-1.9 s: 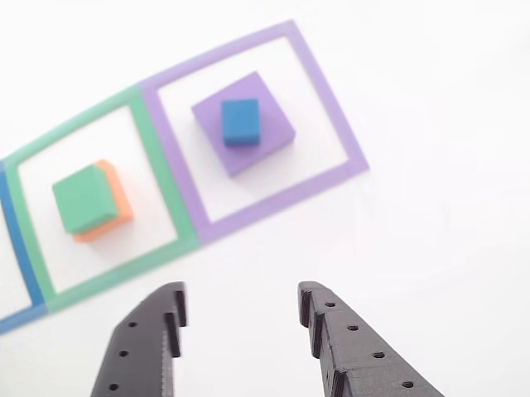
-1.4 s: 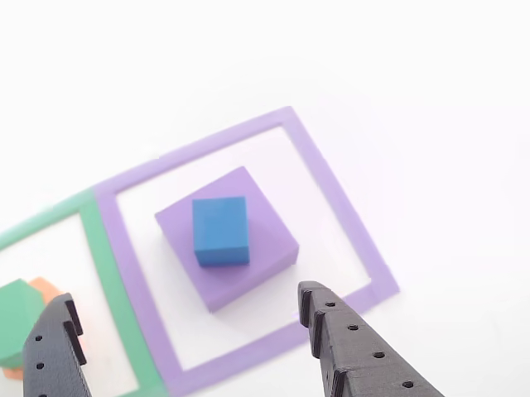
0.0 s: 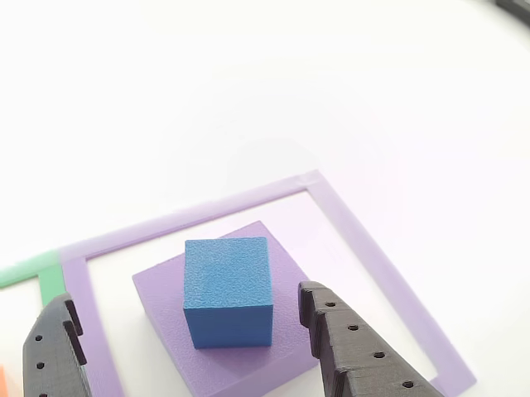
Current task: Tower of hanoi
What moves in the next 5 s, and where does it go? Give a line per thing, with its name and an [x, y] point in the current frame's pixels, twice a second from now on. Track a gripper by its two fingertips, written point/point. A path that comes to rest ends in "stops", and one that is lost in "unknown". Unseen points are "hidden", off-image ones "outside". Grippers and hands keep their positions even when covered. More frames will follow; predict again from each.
small blue cube: [229, 293] [245, 292] [258, 291] stops
large purple block: [234, 316] [253, 315] [277, 311] [314, 297] [336, 175] [358, 92] [394, 150] [445, 261] [480, 309] [501, 323] [511, 317]
black two-finger gripper: [66, 295]/[306, 285] [144, 289]/[307, 285] [206, 285]/[309, 285] [206, 285]/[309, 285] [206, 285]/[309, 285] [206, 285]/[309, 285] [206, 285]/[309, 285] [206, 285]/[309, 285] [206, 285]/[309, 285] [206, 285]/[309, 285] [199, 285]/[309, 285]

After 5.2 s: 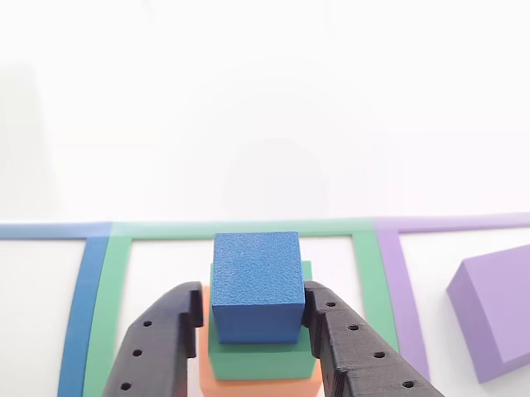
small blue cube: [258, 288] [245, 318] [238, 331] [181, 247] [134, 206] [80, 252] [14, 329] hidden hidden hidden hidden
large purple block: [513, 312] [490, 327] [452, 319] [346, 216] [285, 160] [253, 183] [223, 244] [194, 285] [163, 285] [142, 304] [134, 314]
black two-finger gripper: [195, 285]/[309, 285] [130, 289]/[307, 285] [129, 287]/[306, 285] [236, 287]/[306, 285] [226, 286]/[306, 285] [106, 289]/[306, 285] [58, 298]/[306, 285] [35, 303]/[306, 285] [32, 304]/[306, 285] [6, 309]/[306, 285] [0, 311]/[306, 285]

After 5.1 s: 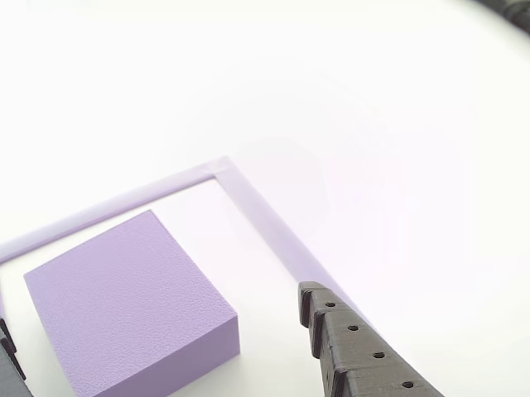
small blue cube: hidden hidden hidden hidden hidden hidden [56, 362] hidden [278, 230] [379, 171] [484, 258]
large purple block: [132, 315] [159, 315] [185, 315] [198, 302] [208, 285] stops
black two-finger gripper: [0, 311]/[306, 285] [1, 312]/[306, 285] [1, 312]/[306, 285] [49, 302]/[307, 285] [108, 289]/[308, 285] stops

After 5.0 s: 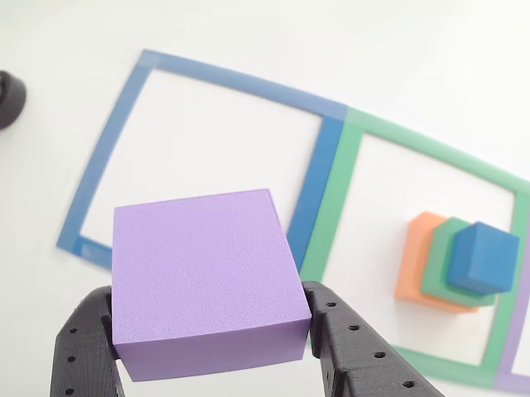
small blue cube: [484, 258] [527, 318] hidden hidden hidden hidden [445, 383] [312, 172] [269, 164] [223, 227] [195, 274]
large purple block: [208, 286] [208, 286] [208, 286] [208, 283] [208, 290] [200, 355] [152, 318] [127, 159] [85, 170] [13, 253] [0, 323]
black two-finger gripper: [108, 289]/[308, 285] [108, 289]/[308, 285] [108, 289]/[308, 285] [108, 289]/[308, 285] [61, 296]/[306, 285] [124, 288]/[306, 285] [250, 287]/[306, 285] [258, 288]/[306, 285] [177, 285]/[306, 285] [65, 295]/[306, 285] [44, 300]/[306, 285]

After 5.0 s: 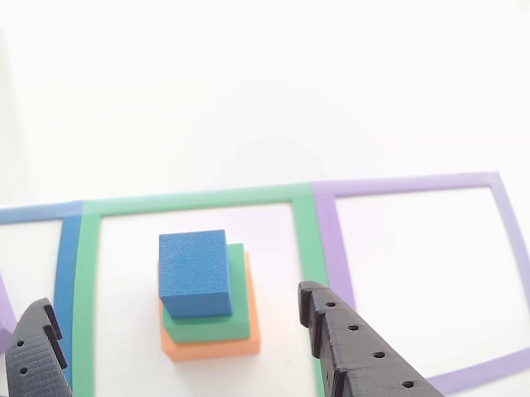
small blue cube: [195, 274] [184, 319] [216, 318] [238, 307] [248, 302] [257, 304] stops
large purple block: [0, 323] [0, 360] [0, 353] [0, 338] [0, 332] [0, 334] [30, 300] [79, 241] [128, 182] [166, 130] [211, 171]
black two-finger gripper: [44, 300]/[306, 285] [44, 300]/[306, 285] [48, 300]/[306, 285] [61, 297]/[306, 285] [107, 292]/[307, 285] [178, 287]/[309, 285] [207, 285]/[310, 285] stops

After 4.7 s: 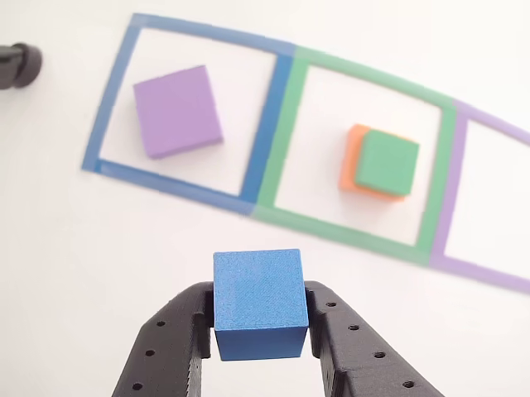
small blue cube: [260, 304] [260, 304] [260, 304] [260, 304] [258, 305] [244, 339] [197, 334] [134, 222] [91, 175] [40, 208] [0, 265]
large purple block: [178, 112] [233, 211] [241, 273] [252, 309] [256, 327] [245, 354] [203, 337] [143, 221] [101, 173] [47, 205] [0, 287]
black two-finger gripper: [207, 285]/[310, 285] [207, 285]/[310, 285] [207, 285]/[310, 285] [207, 285]/[310, 285] [185, 285]/[308, 285] [155, 285]/[306, 285] [186, 286]/[306, 285] [253, 287]/[306, 285] [229, 287]/[306, 285] [146, 287]/[306, 285] [71, 295]/[306, 285]

